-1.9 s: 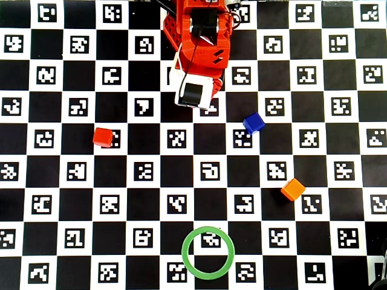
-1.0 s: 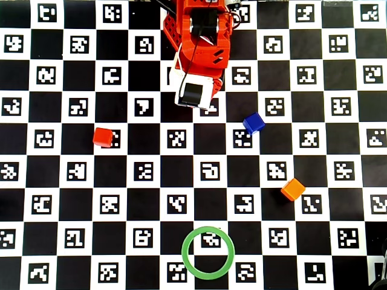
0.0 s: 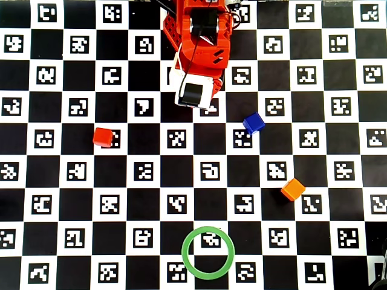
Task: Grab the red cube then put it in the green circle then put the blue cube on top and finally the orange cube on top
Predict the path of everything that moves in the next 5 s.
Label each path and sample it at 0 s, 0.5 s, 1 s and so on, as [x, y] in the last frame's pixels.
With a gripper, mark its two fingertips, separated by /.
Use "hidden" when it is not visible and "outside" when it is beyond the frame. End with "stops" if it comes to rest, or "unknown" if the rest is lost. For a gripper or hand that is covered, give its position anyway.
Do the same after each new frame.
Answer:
red robot gripper: [199, 97]/[200, 93] [199, 97]/[200, 93] [199, 97]/[200, 93] [199, 97]/[200, 93] [200, 102]/[198, 95] [192, 122]/[197, 97] [144, 132]/[150, 104] [96, 143]/[103, 111] [96, 146]/[102, 116] [99, 152]/[104, 122] [102, 159]/[105, 129]

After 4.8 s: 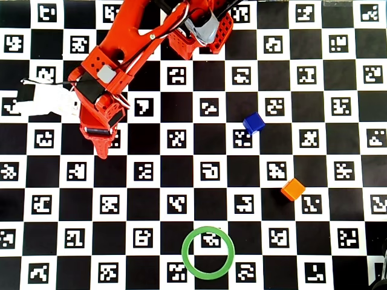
red robot gripper: [103, 158]/[106, 127] [101, 161]/[104, 130] [101, 163]/[103, 132] [104, 156]/[106, 133] [117, 154]/[118, 138] [161, 174]/[161, 158] [206, 195]/[205, 177] [219, 227]/[216, 210] [222, 253]/[220, 236] [210, 260]/[210, 242] [209, 259]/[209, 241]

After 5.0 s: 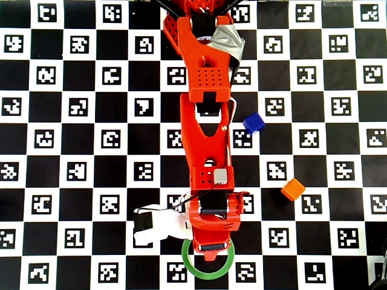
red robot gripper: [209, 259]/[209, 241] [209, 264]/[209, 241] [209, 269]/[209, 241] [211, 267]/[210, 234] [219, 238]/[217, 204] [227, 209]/[224, 174] [238, 180]/[233, 146] [262, 154]/[251, 124] [272, 140]/[258, 113] [276, 141]/[260, 113] [273, 144]/[255, 115]

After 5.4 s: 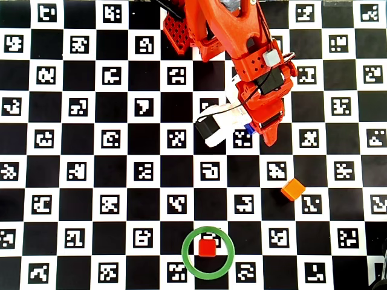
blue cube: [254, 123] [254, 123] [253, 121] [254, 118] [261, 120] hidden hidden hidden hidden [209, 244] [208, 245]
red robot gripper: [270, 146]/[251, 117] [266, 141]/[250, 116] [258, 129]/[250, 114] [259, 126]/[250, 111] [272, 135]/[263, 120] [273, 163]/[266, 148] [251, 203]/[247, 187] [226, 235]/[223, 219] [213, 250]/[213, 233] [210, 256]/[210, 238] [208, 257]/[209, 239]

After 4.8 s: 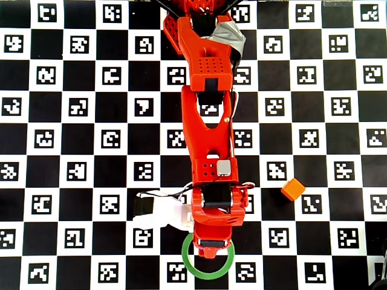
red robot gripper: [209, 256]/[209, 239] [207, 259]/[209, 239] [203, 271]/[208, 239] [203, 276]/[208, 240] [203, 271]/[208, 236] [244, 249]/[241, 216] [296, 222]/[283, 191] [328, 207]/[308, 177] [329, 207]/[309, 180] [331, 207]/[309, 183] [321, 210]/[301, 185]

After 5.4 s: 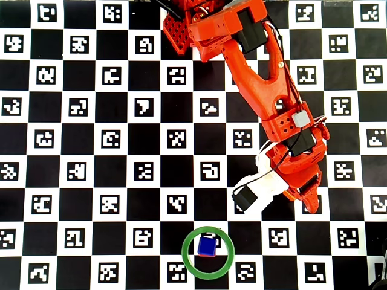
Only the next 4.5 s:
orange cube: [293, 190] [293, 190] [292, 189] [291, 186] [291, 182] hidden [224, 230] hidden hidden hidden
red robot gripper: [313, 213]/[294, 186] [312, 210]/[292, 184] [305, 202]/[290, 182] [300, 195]/[289, 179] [298, 190]/[288, 175] [272, 213]/[265, 197] [236, 237]/[232, 220] [222, 249]/[220, 230] [215, 254]/[214, 235] [210, 257]/[210, 239]

